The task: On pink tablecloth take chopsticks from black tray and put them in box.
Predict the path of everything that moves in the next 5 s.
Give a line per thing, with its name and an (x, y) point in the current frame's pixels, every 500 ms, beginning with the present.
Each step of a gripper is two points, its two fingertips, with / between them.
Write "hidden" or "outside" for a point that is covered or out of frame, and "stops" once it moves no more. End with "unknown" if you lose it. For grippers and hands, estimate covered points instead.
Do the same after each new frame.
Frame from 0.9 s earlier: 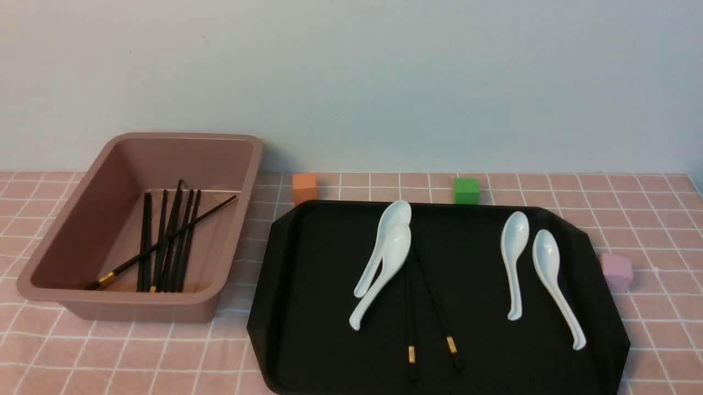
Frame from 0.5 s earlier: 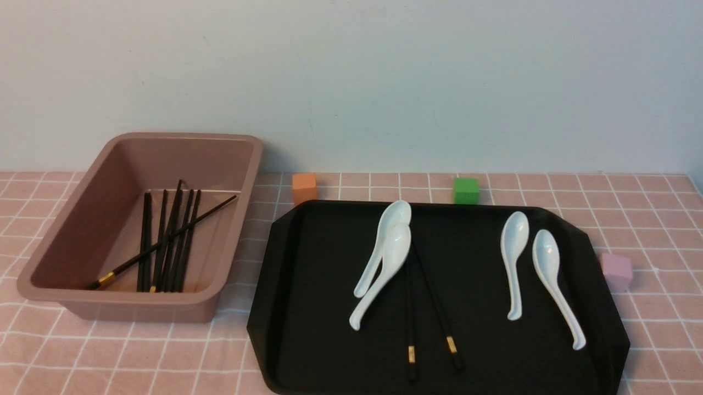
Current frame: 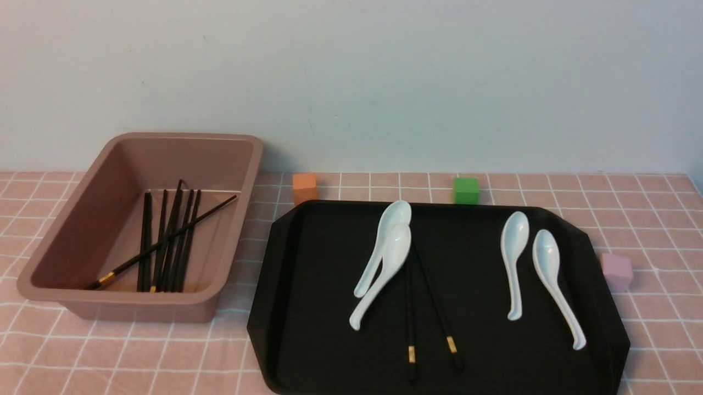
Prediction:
black chopstick with gold band: (411, 302) (411, 302) (411, 302) (411, 302) (411, 302) (411, 302) (411, 302) (423, 301) (453, 299) (461, 239) (176, 131)
black chopstick with gold band: (434, 295) (434, 295) (434, 295) (434, 295) (434, 295) (434, 295) (434, 295) (430, 295) (454, 293) (464, 234) (177, 122)
white soup spoon: (383, 245) (383, 245) (383, 245) (383, 245) (383, 245) (383, 245) (383, 245) (380, 244) (376, 245) (366, 244) (376, 246)
robot's right gripper: outside outside outside (558, 350)/(559, 350) (439, 312)/(469, 305) (403, 329)/(457, 317) (402, 323)/(452, 309) (421, 330)/(446, 323) (457, 334)/(469, 329) (469, 267)/(482, 262) (186, 174)/(200, 172)

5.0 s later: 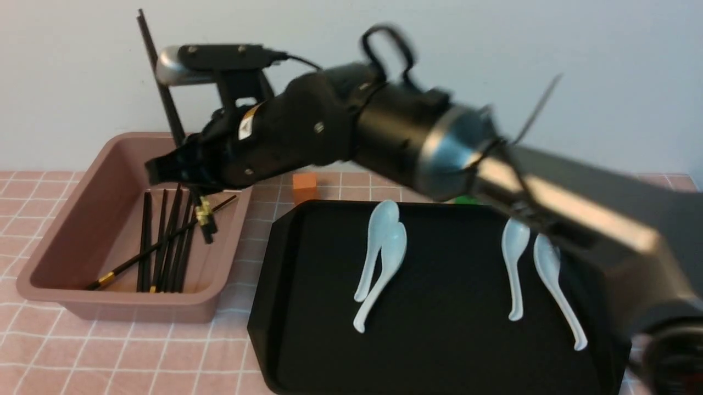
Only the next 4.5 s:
black chopstick with gold band: (176, 131) (169, 211) (167, 242) stops
black chopstick with gold band: (177, 122) (177, 207) (177, 241) stops
robot's right gripper: (186, 174)/(200, 172) (171, 196)/(211, 186) (325, 87)/(336, 81) (457, 95)/(457, 95) (516, 116)/(516, 115) outside outside stops

